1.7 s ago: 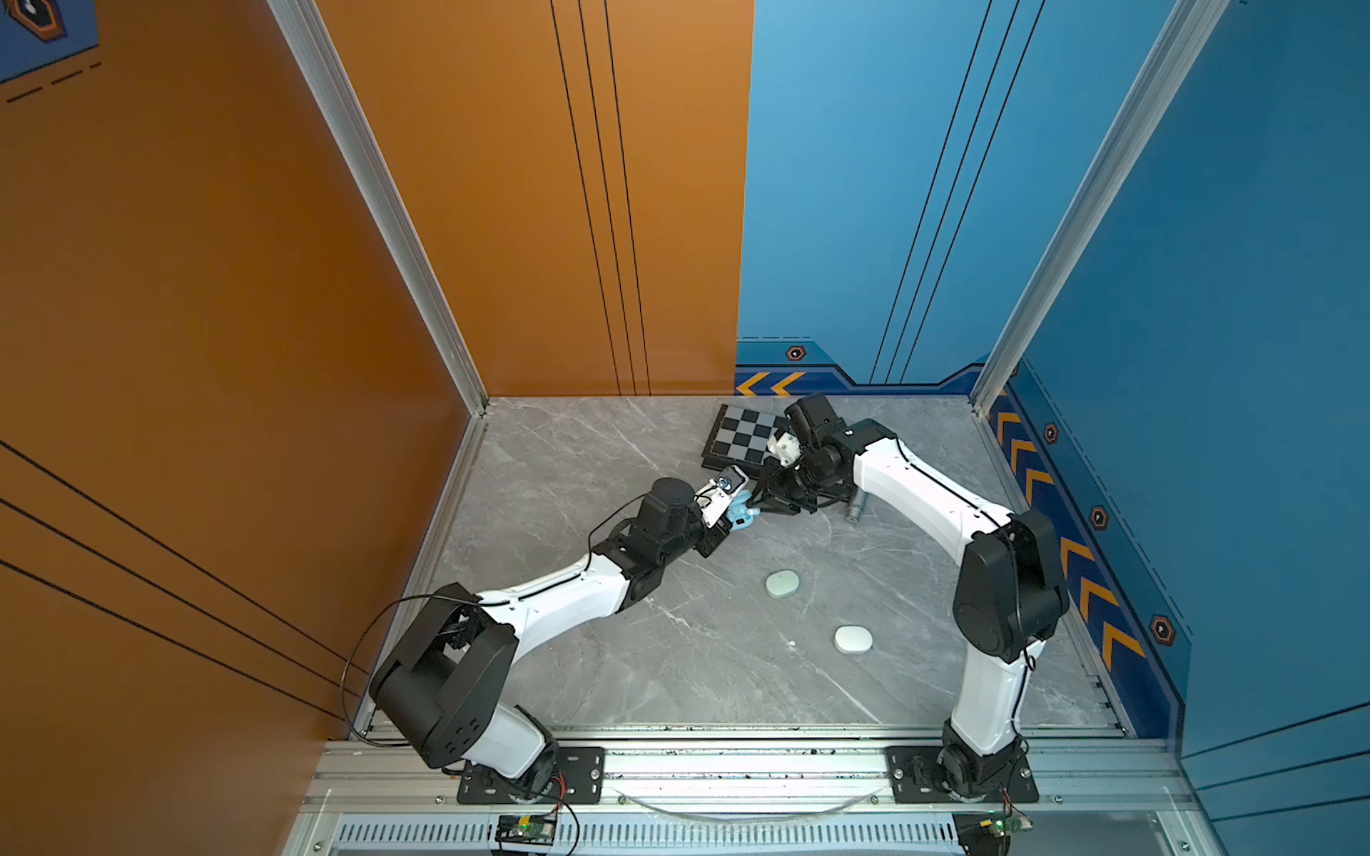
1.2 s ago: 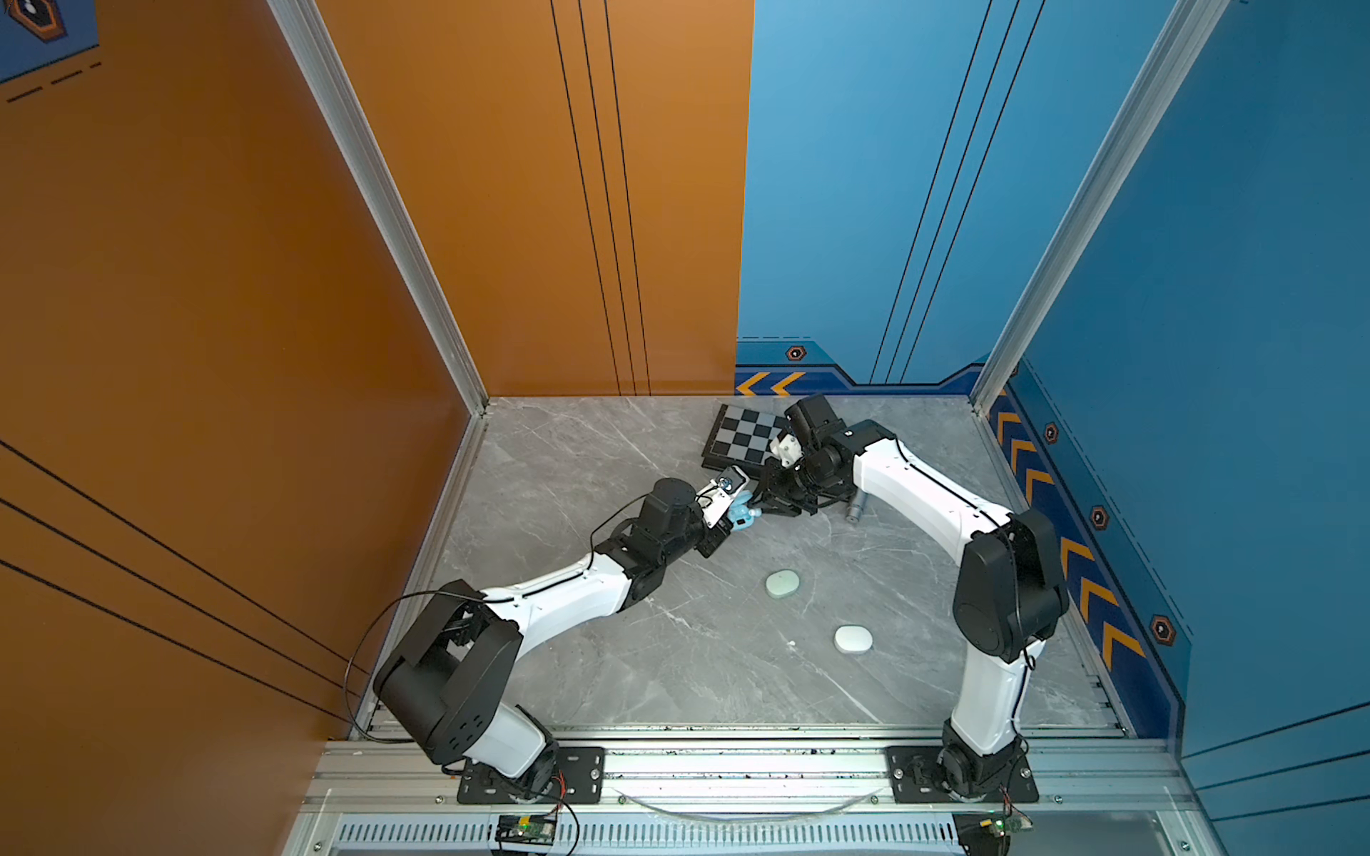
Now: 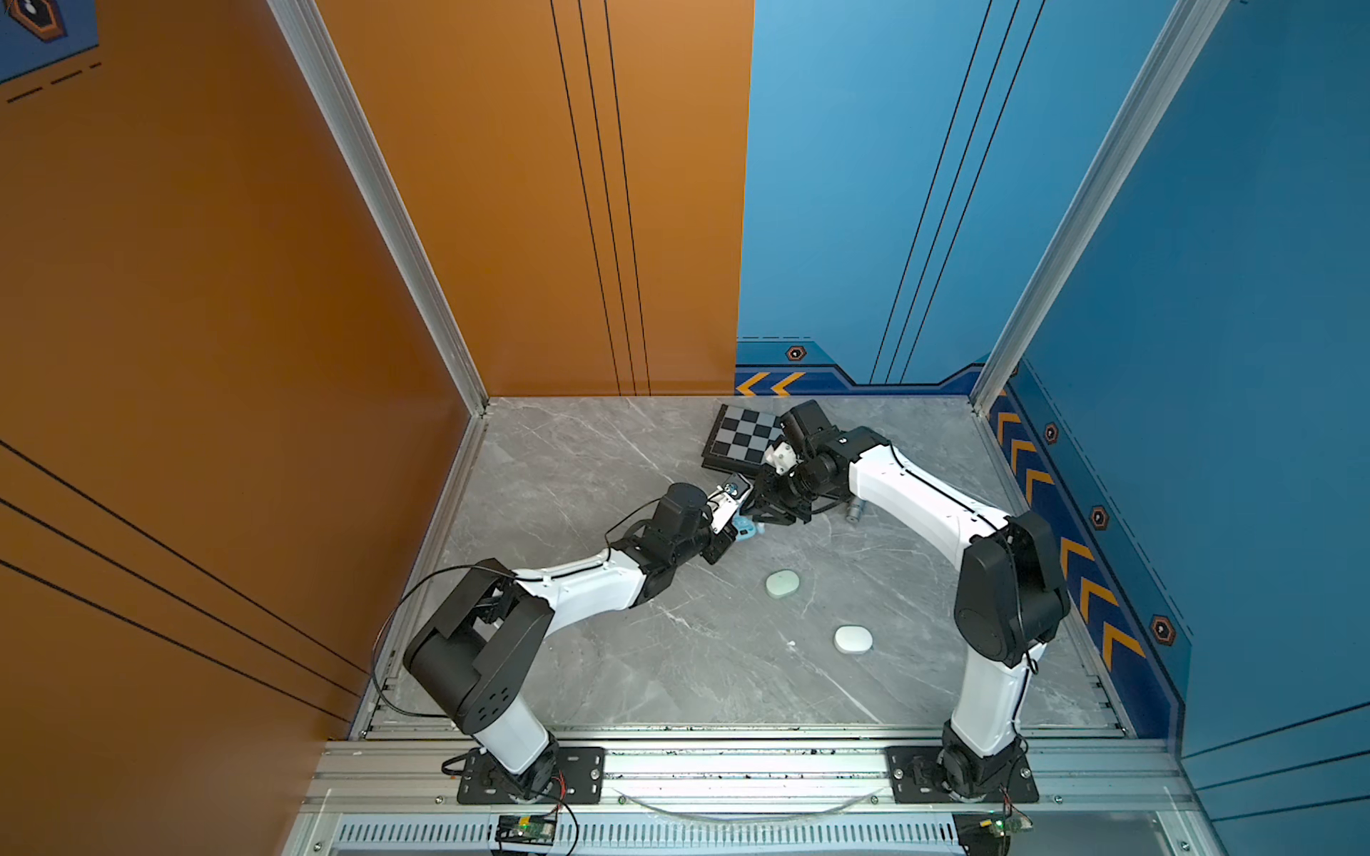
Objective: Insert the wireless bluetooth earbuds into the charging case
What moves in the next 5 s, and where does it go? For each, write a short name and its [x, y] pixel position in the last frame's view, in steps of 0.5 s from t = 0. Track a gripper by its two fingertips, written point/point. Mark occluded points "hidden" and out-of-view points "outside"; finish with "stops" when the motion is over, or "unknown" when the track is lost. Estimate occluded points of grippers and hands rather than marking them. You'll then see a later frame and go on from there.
small blue earbud: [830, 529] [830, 529] [830, 529] [830, 529] [830, 528] [830, 527] [826, 522] [798, 516] [777, 521] stops
robot's right gripper: [742, 511]/[754, 517] [757, 504]/[769, 510] [830, 513]/[844, 515] [826, 523]/[844, 519] [827, 523]/[843, 519] [830, 521]/[840, 519] [829, 520]/[835, 519] [801, 502]/[807, 502] [772, 517]/[778, 518] stops

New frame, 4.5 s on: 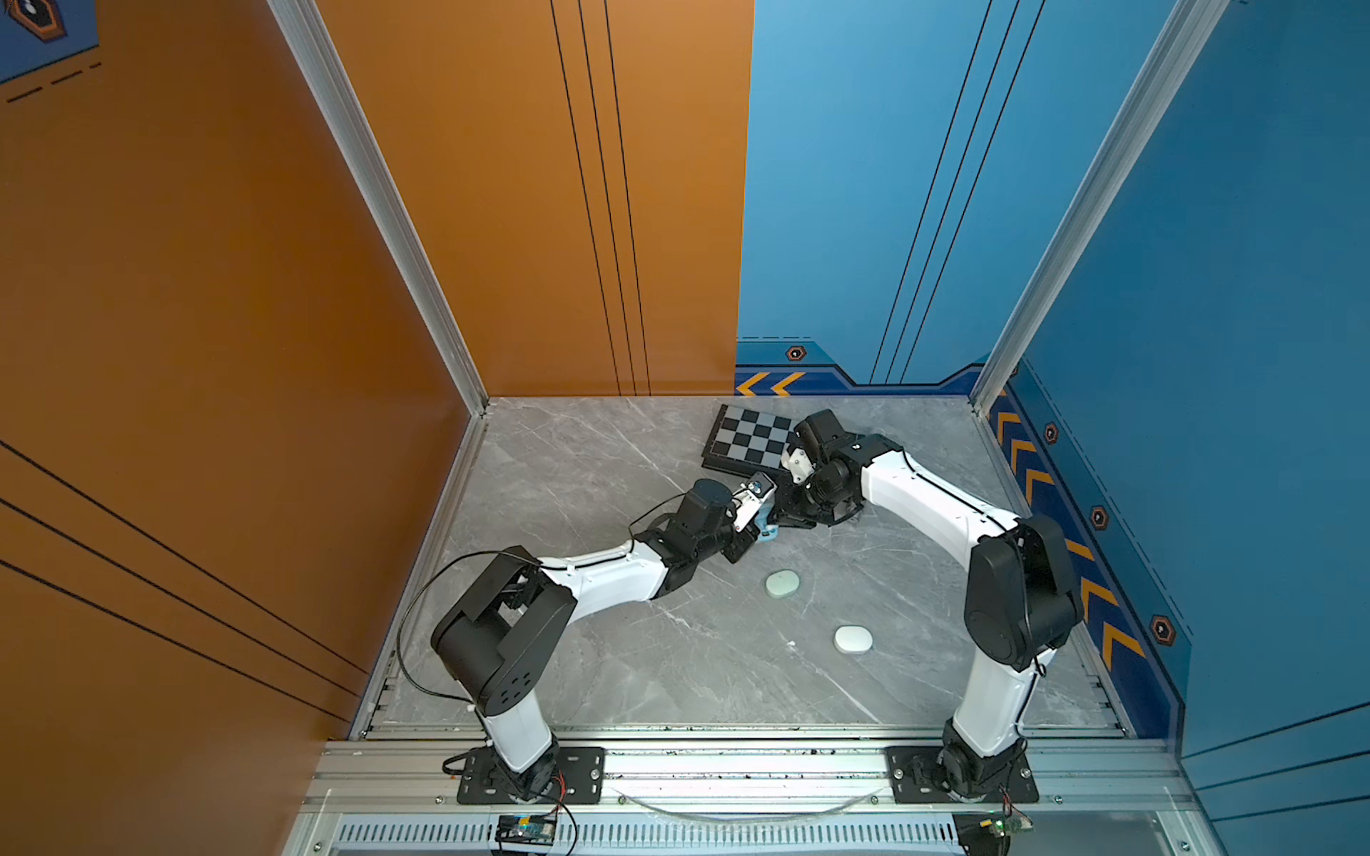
blue charging case: [766, 522] [766, 522] [766, 522] [766, 522] [766, 522] [765, 524] [757, 533] [752, 542] [747, 548] stops
small blue earbud: [771, 522] [771, 522] [771, 522] [771, 522] [771, 522] [770, 524] [764, 533] [758, 541] [753, 546] [751, 548] hidden
robot's left gripper: [753, 510]/[756, 513] [753, 511]/[756, 514] [753, 511]/[756, 514] [753, 511]/[756, 514] [753, 511]/[756, 514] [755, 508]/[757, 511] [743, 525]/[746, 528] [737, 531]/[743, 535] [716, 531]/[740, 549] [654, 485]/[704, 515] [636, 495]/[686, 521]
robot's right gripper: [770, 521]/[775, 522] [771, 524]/[776, 525] [767, 523]/[779, 526] [765, 524]/[777, 527] [766, 520]/[776, 522] [765, 518]/[773, 520] [812, 502]/[826, 508] [811, 508]/[825, 513] [786, 487]/[805, 490] [733, 510]/[757, 502] [745, 546]/[767, 535]

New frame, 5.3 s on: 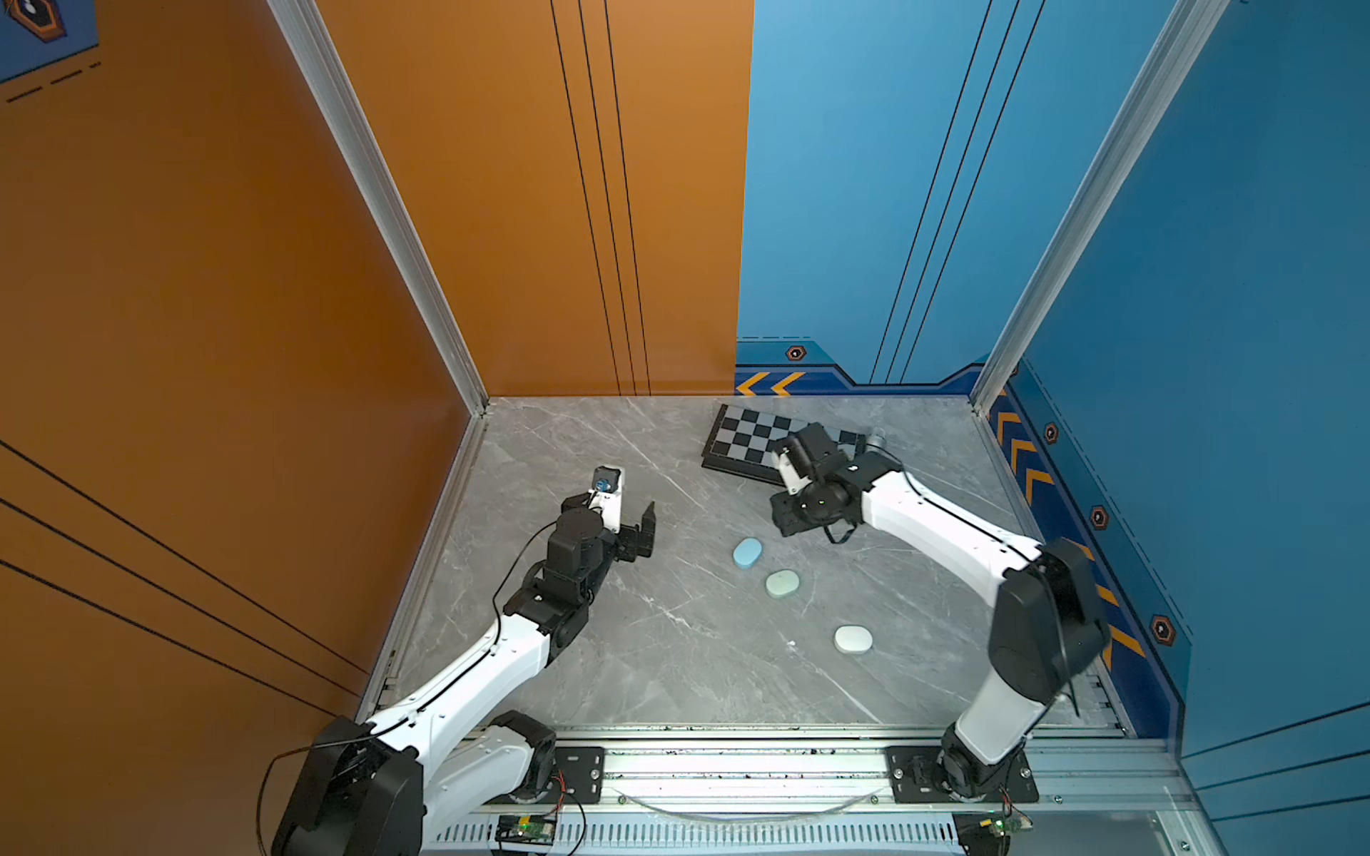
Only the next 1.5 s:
robot's left gripper: [596, 493]/[651, 505] [522, 523]/[576, 517] [541, 519]/[591, 519] [539, 513]/[590, 512]
robot's right gripper: [776, 520]/[801, 513] [894, 533]/[919, 533] [884, 519]/[923, 521] [885, 514]/[935, 518]

